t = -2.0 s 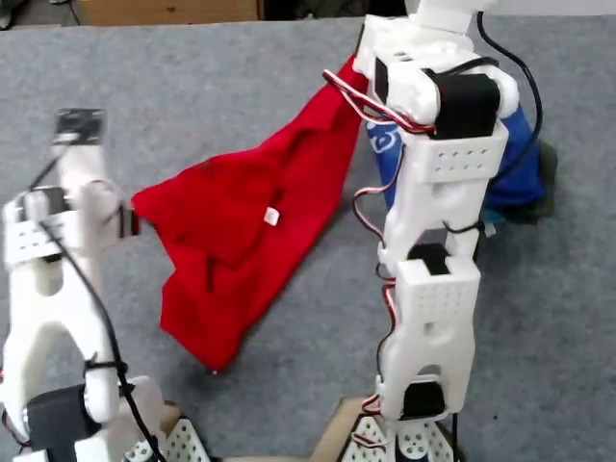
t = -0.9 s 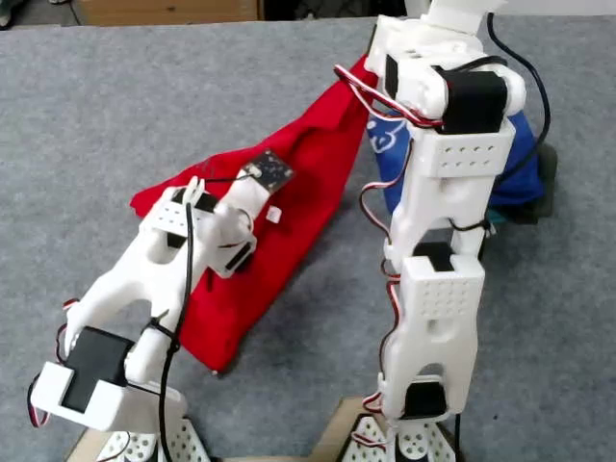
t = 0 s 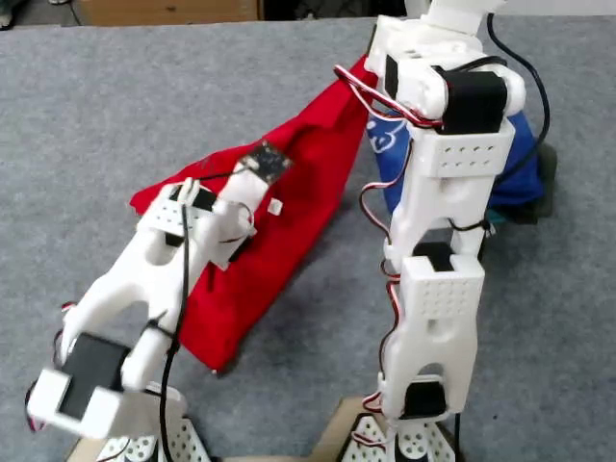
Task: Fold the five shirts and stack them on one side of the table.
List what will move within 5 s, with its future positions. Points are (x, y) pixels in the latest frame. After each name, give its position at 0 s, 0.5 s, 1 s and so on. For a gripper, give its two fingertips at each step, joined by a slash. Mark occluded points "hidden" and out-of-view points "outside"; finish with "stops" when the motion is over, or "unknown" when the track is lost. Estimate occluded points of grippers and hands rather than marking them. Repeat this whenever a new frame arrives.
red T-shirt: (250, 218) (252, 216) (251, 214) (226, 185) (265, 173) (256, 202) (263, 206) (233, 221) (202, 198) (206, 218) (210, 215)
left gripper: (234, 255)/(228, 252) (189, 219)/(183, 218) (156, 203)/(150, 202) (45, 170)/(38, 173) (0, 207)/(0, 212) (0, 207)/(0, 212) (0, 223)/(0, 228) (11, 197)/(8, 201) (34, 140)/(26, 142) (51, 177)/(43, 179) (30, 200)/(26, 203)
right gripper: (373, 58)/(380, 58) (373, 57)/(380, 57) (371, 54)/(378, 54) (374, 11)/(383, 11) (450, 0)/(462, 0) (431, 0)/(442, 0) (430, 0)/(441, 0) (345, 0)/(355, 0) (266, 20)/(274, 20) (291, 71)/(299, 69) (321, 45)/(329, 44)

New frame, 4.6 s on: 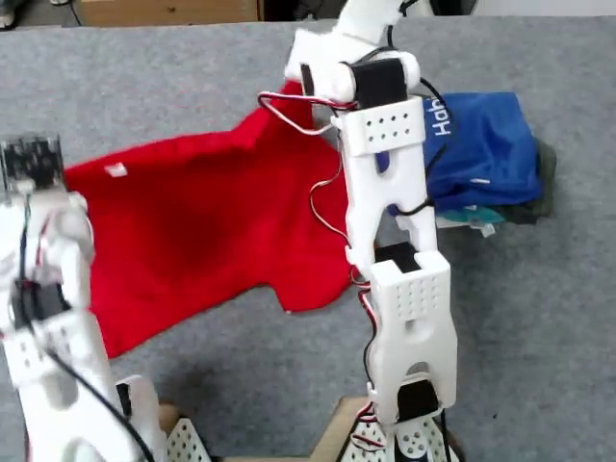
red T-shirt: (207, 221) (211, 213) (224, 206) (238, 206) (205, 207) (209, 200) (213, 194) (219, 204) (226, 219) (229, 225) (238, 211)
left gripper: (54, 185)/(46, 187) (24, 204)/(21, 208) (0, 237)/(0, 242) (0, 251)/(0, 255) (4, 172)/(3, 175) (23, 155)/(20, 158) (42, 138)/(36, 140) (58, 162)/(51, 164) (73, 196)/(66, 198) (67, 194)/(61, 196) (30, 228)/(27, 232)
right gripper: (296, 81)/(304, 79) (327, 36)/(336, 35) (375, 0)/(385, 0) (395, 0)/(406, 0) (293, 2)/(303, 2) (292, 11)/(301, 10) (291, 19)/(299, 18) (304, 49)/(312, 48) (321, 85)/(328, 84) (322, 112)/(330, 111) (388, 50)/(397, 49)

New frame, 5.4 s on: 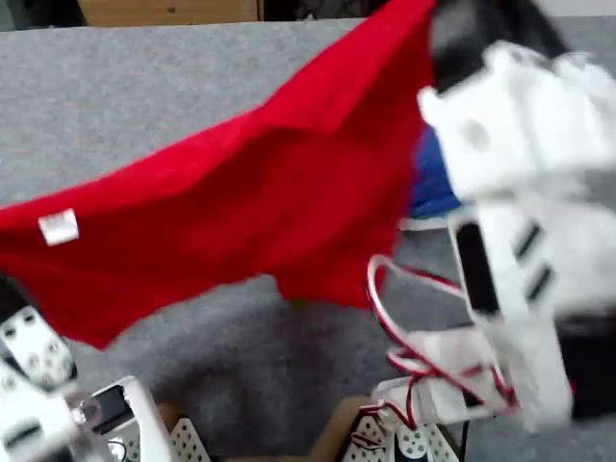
red T-shirt: (245, 200) (220, 202) (201, 200) (204, 187) (207, 193) (214, 214) (232, 239) (235, 247) (231, 249) stops
left gripper: (0, 255)/(0, 260) (0, 203)/(0, 207) (3, 151)/(2, 155) (17, 116)/(10, 118) (28, 140)/(21, 142) (44, 168)/(38, 171) (78, 217)/(71, 219) (84, 263)/(78, 265) (100, 293)/(93, 294) (106, 302)/(99, 302) (101, 308)/(91, 308)
right gripper: (440, 0)/(451, 0) (368, 0)/(377, 0) (305, 0)/(313, 0) (288, 2)/(295, 1) (293, 10)/(300, 8) (295, 40)/(302, 38) (315, 105)/(323, 103) (340, 198)/(346, 196) (364, 273)/(371, 271) (371, 298)/(378, 296) (370, 299)/(378, 296)

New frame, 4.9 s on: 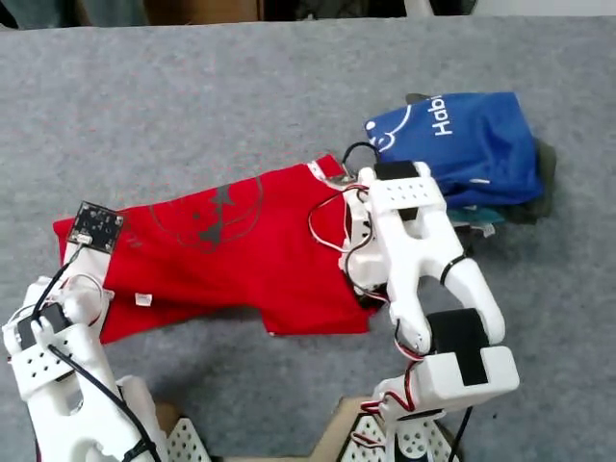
red T-shirt: (231, 250) (231, 254) (231, 254) (230, 251) (229, 250) (229, 250) (229, 250) (229, 250) (229, 250) (227, 250) (215, 245)
left gripper: (104, 306)/(97, 306) (87, 318)/(67, 316) (77, 265)/(54, 265) (102, 237)/(78, 241) (106, 241)/(84, 247) (108, 260)/(86, 266) (132, 270)/(111, 277) (133, 272)/(114, 280) stops
right gripper: (371, 302)/(377, 300) (366, 287)/(383, 279) (325, 200)/(346, 194) (316, 180)/(336, 176) (310, 184)/(329, 176) (311, 221)/(327, 207) (331, 322)/(335, 298) (324, 337)/(326, 314) (317, 329)/(319, 316) (314, 309)/(316, 301) (300, 268)/(303, 262)

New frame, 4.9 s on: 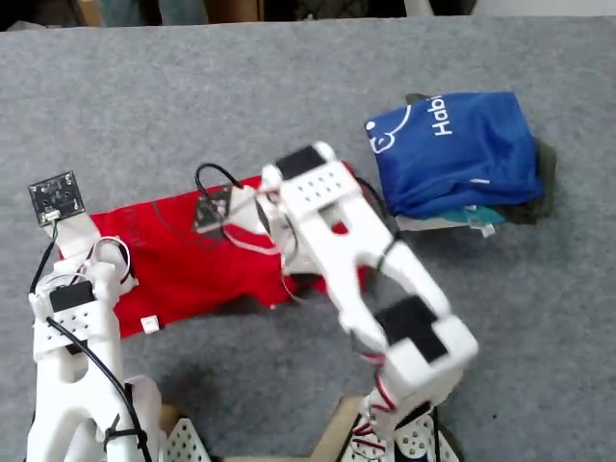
red T-shirt: (218, 245) (205, 243) (205, 243) (205, 243) (205, 243) (205, 243) (205, 243) (205, 243) (205, 243) (191, 248) (137, 258)
left gripper: (134, 273)/(115, 281) (137, 274)/(117, 282) (137, 274)/(117, 282) (137, 274)/(117, 282) (137, 274)/(117, 282) (137, 274)/(117, 282) (94, 269)/(77, 286) (94, 272)/(67, 294) (99, 267)/(69, 286) (72, 275)/(65, 281) (0, 275)/(0, 281)
right gripper: (306, 278)/(309, 272) (275, 227)/(279, 221) (252, 197)/(257, 191) (254, 224)/(261, 212) (252, 239)/(260, 223) (234, 228)/(244, 212) (236, 210)/(246, 193) (322, 154)/(335, 141) (331, 189)/(342, 177) stops

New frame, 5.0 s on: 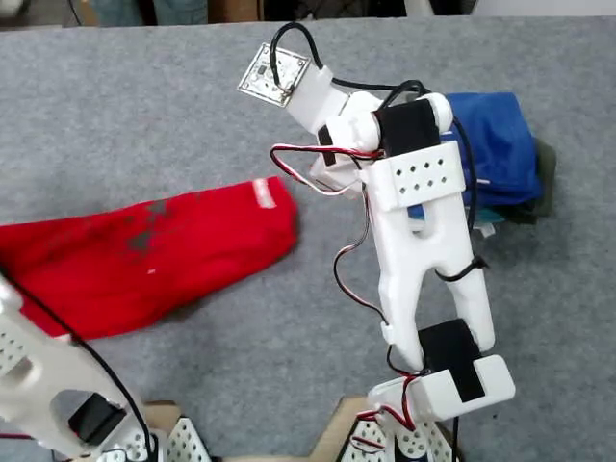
red T-shirt: (137, 258) (156, 253) (175, 249) (191, 245) (191, 244) (191, 244) (191, 245) (192, 245) (195, 246) (199, 246) (200, 246)
left gripper: (0, 275)/(0, 281) (78, 253)/(75, 256) (155, 230)/(151, 231) (223, 211)/(216, 210) (232, 202)/(223, 201) (163, 173)/(146, 176) (108, 182)/(87, 190) (74, 249)/(54, 261) (71, 264)/(50, 275) (89, 245)/(67, 252) (150, 218)/(125, 224)
right gripper: (330, 189)/(341, 177) (364, 161)/(375, 150) (398, 134)/(409, 123) (425, 112)/(437, 102) (411, 118)/(423, 108) (341, 148)/(352, 137) (282, 181)/(293, 169) (242, 218)/(252, 205) (237, 238)/(246, 226) (256, 245)/(264, 236) (269, 254)/(277, 245)

